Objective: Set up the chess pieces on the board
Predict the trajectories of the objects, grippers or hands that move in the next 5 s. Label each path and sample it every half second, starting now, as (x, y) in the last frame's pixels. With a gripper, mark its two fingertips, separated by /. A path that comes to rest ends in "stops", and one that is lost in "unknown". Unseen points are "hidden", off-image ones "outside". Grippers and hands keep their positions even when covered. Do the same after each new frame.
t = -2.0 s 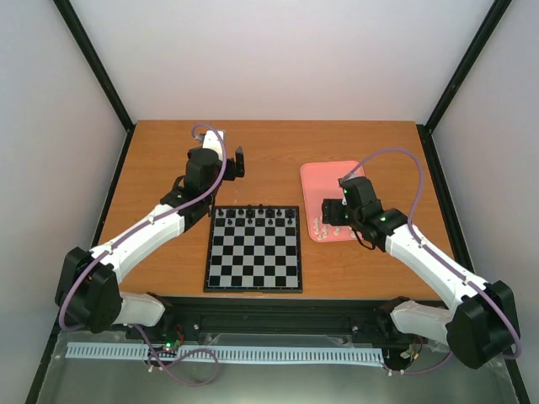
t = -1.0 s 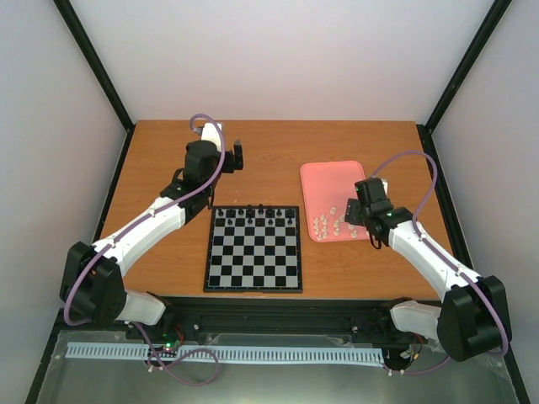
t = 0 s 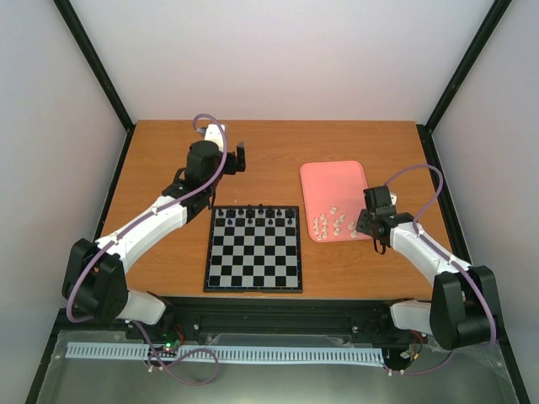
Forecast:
robot's left gripper: (209, 141)/(242, 144) (209, 142)/(241, 145) (208, 142)/(240, 144) (208, 142)/(240, 144) (207, 142)/(239, 144) (207, 142)/(239, 144) (203, 144)/(235, 144) (197, 145)/(229, 143) (195, 153)/(226, 150) (194, 157)/(225, 154) (194, 159)/(225, 156)
robot's right gripper: (363, 221)/(382, 226) (364, 225)/(379, 229) (366, 224)/(378, 228) (367, 225)/(376, 228) (368, 225)/(375, 227) (367, 210)/(375, 212) (305, 221)/(312, 219) (271, 248)/(278, 243) (254, 262)/(259, 257) (252, 274)/(258, 268) (252, 281)/(258, 275)

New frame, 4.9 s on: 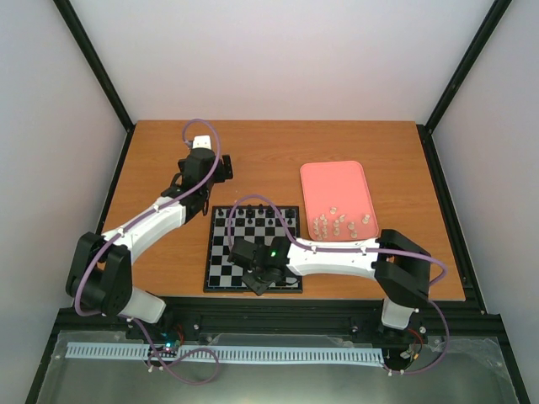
robot's right gripper: (253, 281)/(258, 275) (251, 279)/(256, 273) (251, 278)/(257, 272) (250, 278)/(256, 273) (251, 279)/(257, 274) (251, 281)/(257, 274) (253, 281)/(261, 273) (253, 282)/(260, 273) (250, 284)/(262, 272) (252, 278)/(270, 258) (291, 228)/(328, 213)

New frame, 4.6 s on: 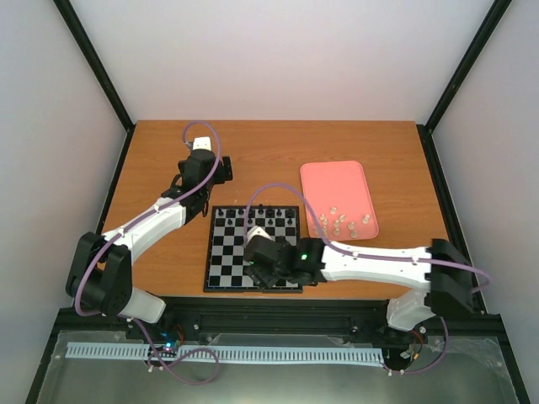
robot's left gripper: (194, 160)/(225, 158) (195, 160)/(226, 158) (202, 160)/(232, 159) (205, 160)/(235, 159) (205, 161)/(235, 160) (205, 161)/(235, 160) (205, 161)/(235, 160) (203, 161)/(233, 160) (191, 160)/(221, 157) (187, 163)/(217, 158) (187, 163)/(217, 159)
robot's right gripper: (249, 273)/(277, 246) (321, 214)/(357, 208) (358, 211)/(378, 214) (359, 207)/(375, 210) (359, 209)/(374, 212) (361, 213)/(374, 216) (363, 214)/(371, 216) (364, 208)/(371, 210) (311, 203)/(319, 202) (262, 253)/(268, 248) (236, 265)/(241, 259)

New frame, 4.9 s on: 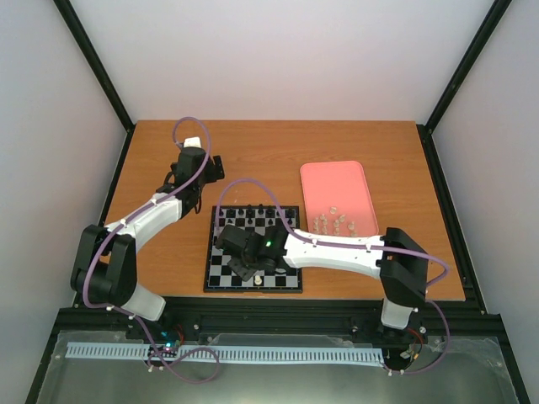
robot's right gripper: (238, 263)/(244, 257) (239, 275)/(244, 269) (238, 278)/(243, 272) (239, 280)/(244, 274) (240, 281)/(245, 275) (240, 280)/(245, 274) (240, 280)/(245, 274) (240, 282)/(248, 273) (237, 280)/(248, 267) (240, 253)/(267, 229) (324, 200)/(353, 198)

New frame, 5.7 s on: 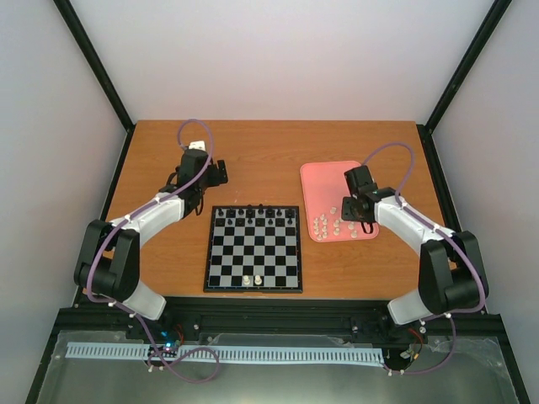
robot's right gripper: (347, 211)/(366, 213) (346, 219)/(362, 220) (347, 219)/(359, 220) (349, 221)/(356, 222) (348, 205)/(355, 206) (280, 210)/(286, 208) (237, 256)/(242, 251) (226, 276)/(230, 271) (227, 280)/(231, 274) stops

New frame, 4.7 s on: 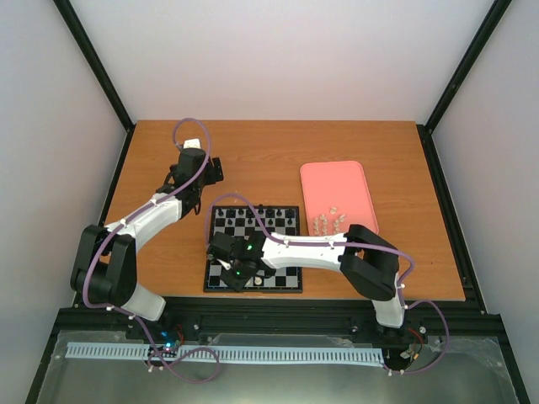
robot's right gripper: (230, 282)/(235, 276) (230, 281)/(234, 275) (228, 281)/(235, 273) (229, 283)/(237, 272) (225, 278)/(235, 264) (251, 231)/(271, 215) (340, 217)/(363, 216) (350, 227)/(371, 228) (348, 227)/(365, 229) (348, 229)/(363, 230) (352, 229)/(358, 229)

